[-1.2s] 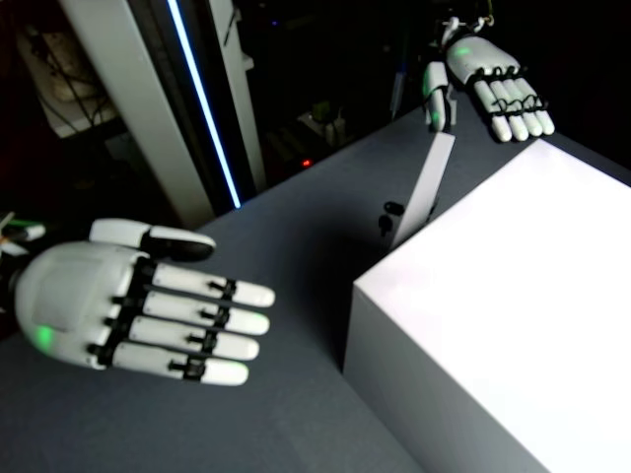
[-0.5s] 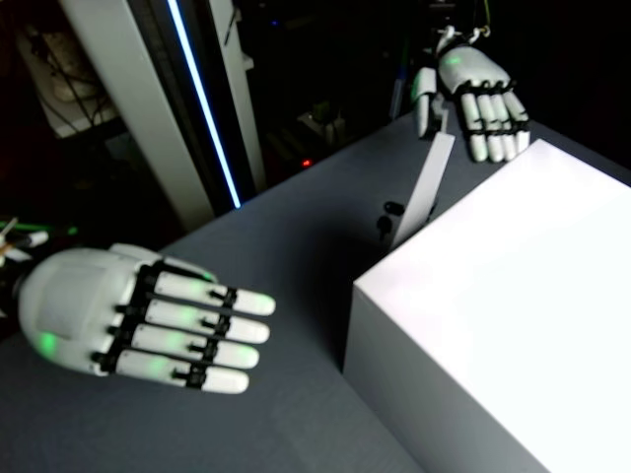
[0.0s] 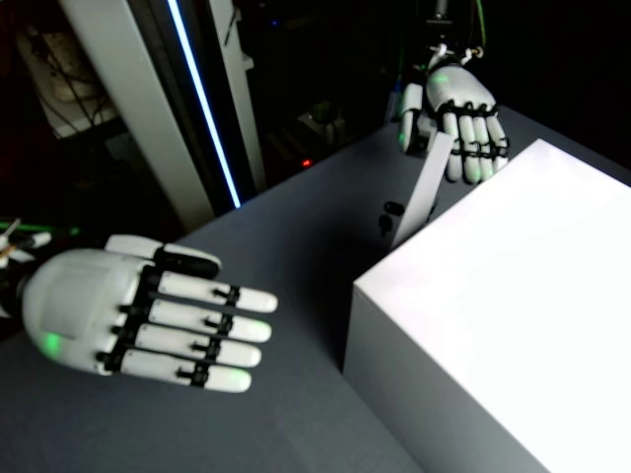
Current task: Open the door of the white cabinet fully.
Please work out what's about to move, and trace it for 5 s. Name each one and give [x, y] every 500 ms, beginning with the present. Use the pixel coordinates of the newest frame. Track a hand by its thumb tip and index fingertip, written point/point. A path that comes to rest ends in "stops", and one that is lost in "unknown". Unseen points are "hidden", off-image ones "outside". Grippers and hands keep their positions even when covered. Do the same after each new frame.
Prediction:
white cabinet door: [410, 236] [410, 236] [401, 234] [386, 232] [364, 233] [341, 237] [307, 252] [300, 257] [294, 262] stops
left robot hand: [220, 266]/[277, 304] [220, 269]/[276, 306] [221, 269]/[277, 307] [222, 269]/[278, 307] [222, 268]/[278, 307] [222, 268]/[278, 306] [222, 270]/[278, 305] [222, 273]/[279, 305] [223, 276]/[279, 306] [223, 278]/[279, 308] [217, 281]/[271, 310]
right robot hand: [405, 152]/[454, 180] [404, 158]/[450, 185] [393, 162]/[434, 191] [381, 165]/[413, 198] [364, 170]/[392, 210] [343, 178]/[368, 222] [330, 191]/[330, 226] [308, 197]/[307, 226] [285, 202]/[283, 226] [306, 195]/[306, 222] [362, 169]/[383, 192]

